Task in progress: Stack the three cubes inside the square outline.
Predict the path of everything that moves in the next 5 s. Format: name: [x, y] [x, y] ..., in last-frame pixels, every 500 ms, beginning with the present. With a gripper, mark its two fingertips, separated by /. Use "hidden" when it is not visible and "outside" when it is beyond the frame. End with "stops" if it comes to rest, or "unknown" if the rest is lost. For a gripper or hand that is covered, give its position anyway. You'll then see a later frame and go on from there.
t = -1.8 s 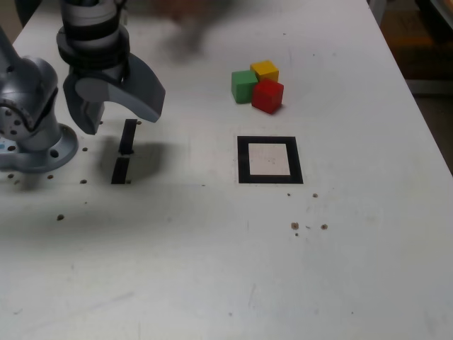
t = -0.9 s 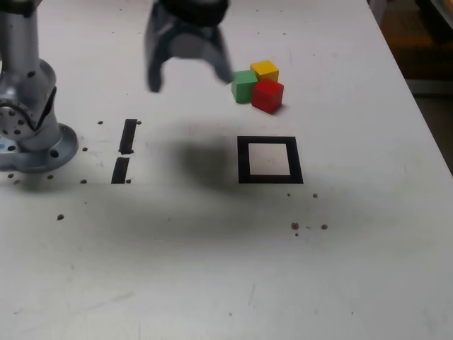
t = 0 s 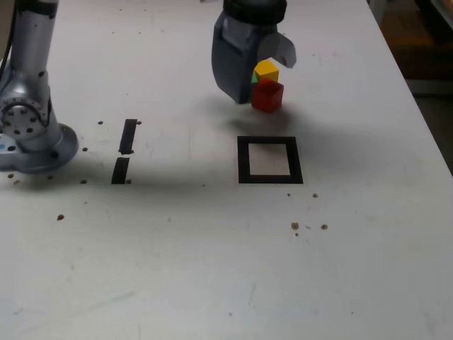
red cube: [268, 96] [267, 96] [267, 96] [268, 94] [269, 118] [268, 138] [269, 145] [269, 151] stops
gripper: [276, 82]/[235, 94] [278, 95]/[247, 104] [279, 104]/[255, 112] [265, 101]/[257, 104] [271, 124]/[262, 125] [263, 147]/[254, 147] [271, 155]/[261, 156] [309, 156]/[253, 158] [310, 70]/[248, 67] [288, 34]/[239, 19] [283, 63]/[241, 38]

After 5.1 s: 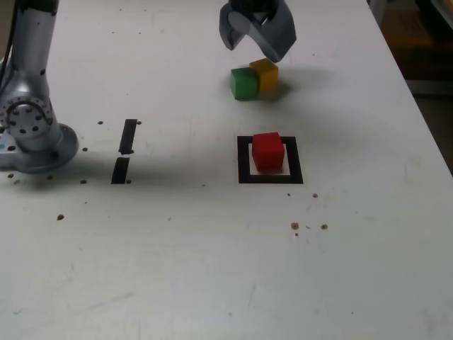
yellow cube: [264, 74] [264, 74] [263, 74] [259, 73] [262, 67] [289, 35] [235, 101] [260, 123] [268, 127] stops
gripper: [285, 66]/[243, 40] [282, 83]/[245, 54] [275, 83]/[248, 58] [264, 77]/[250, 63] [259, 62]/[259, 62] [286, 32]/[286, 32] [223, 96]/[223, 96] [243, 120]/[243, 120] [252, 126]/[252, 126] [280, 129]/[249, 131] [303, 126]/[246, 129]

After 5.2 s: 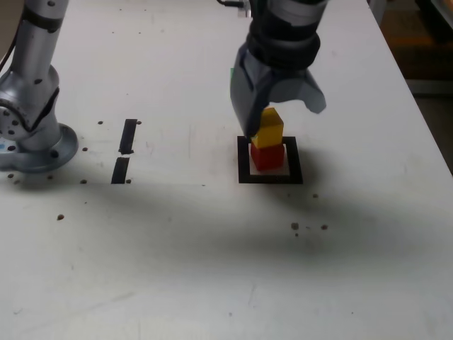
green cube: [242, 84] [242, 84] [242, 84] [241, 84] [241, 82] [250, 58] [263, 50] [265, 91] [266, 108] [274, 109] [275, 108]
gripper: [307, 118]/[249, 122] [256, 41]/[195, 42] [253, 66]/[203, 59] [250, 89]/[211, 81] [245, 99]/[229, 96] [248, 51]/[239, 50] [261, 74]/[251, 74] [257, 98]/[247, 97] [276, 121]/[248, 119] [321, 122]/[257, 119] [266, 73]/[197, 68]

